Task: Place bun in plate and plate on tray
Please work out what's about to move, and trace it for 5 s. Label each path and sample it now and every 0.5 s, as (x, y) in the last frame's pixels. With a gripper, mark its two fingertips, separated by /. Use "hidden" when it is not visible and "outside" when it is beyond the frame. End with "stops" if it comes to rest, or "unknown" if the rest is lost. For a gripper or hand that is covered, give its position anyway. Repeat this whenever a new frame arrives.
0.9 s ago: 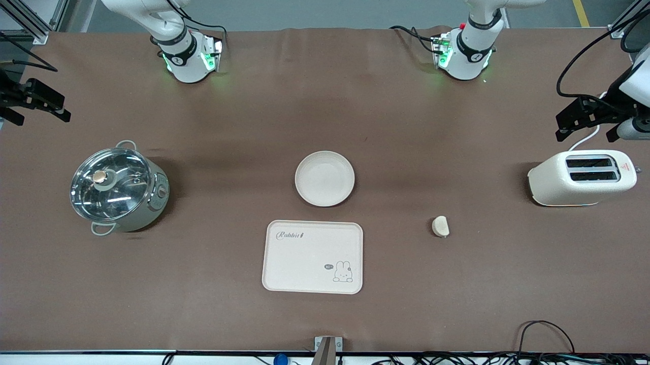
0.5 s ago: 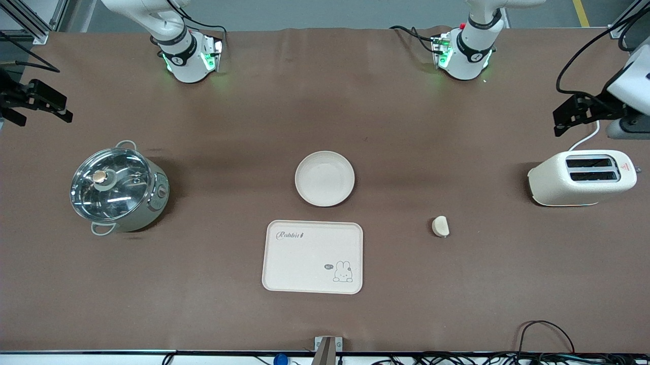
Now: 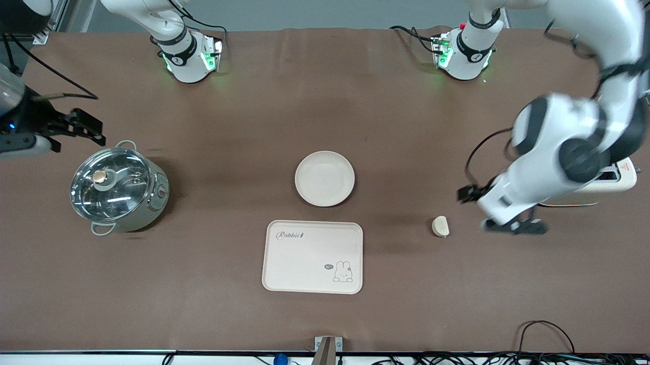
small pale bun: (440, 226) hidden hidden hidden hidden hidden (327, 189) stops
robot's left gripper: (465, 199)/(500, 201) (426, 233)/(454, 233) (430, 232)/(439, 232) (384, 216)/(388, 216) (321, 195)/(330, 193) (321, 199)/(347, 194) (424, 225)/(458, 223) (508, 180)/(551, 178) (540, 155)/(587, 152) (562, 149)/(606, 147) (551, 146)/(595, 145)
robot's right gripper: (62, 149)/(103, 143) (114, 186)/(150, 179) (149, 202)/(180, 195) (177, 205)/(207, 196) (191, 207)/(220, 197) (201, 208)/(229, 197) (241, 197)/(266, 188) (278, 193)/(296, 185) (292, 189)/(306, 182) (298, 187)/(307, 183) (303, 186)/(304, 185)

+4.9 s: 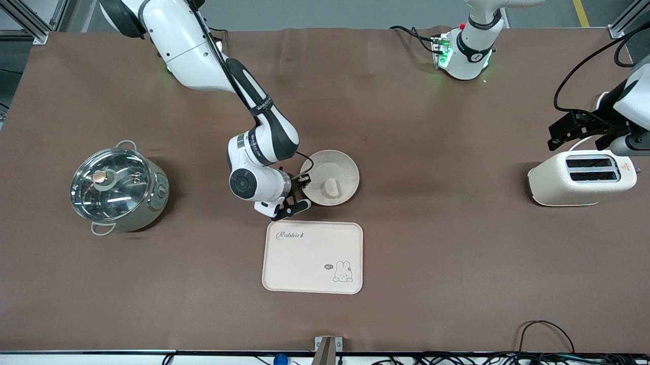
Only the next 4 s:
small pale bun: (331, 188) (335, 199) (321, 229) (307, 258) (306, 266) stops
round cream plate: (330, 177) (336, 187) (322, 217) (311, 246) (310, 253) stops
robot's right gripper: (302, 186)/(304, 185) (307, 191)/(308, 191) (290, 220)/(291, 220) (280, 248)/(281, 248) (281, 253)/(282, 253) (271, 251)/(287, 250) (189, 244)/(217, 239) (107, 225)/(140, 218) (79, 196)/(116, 188)

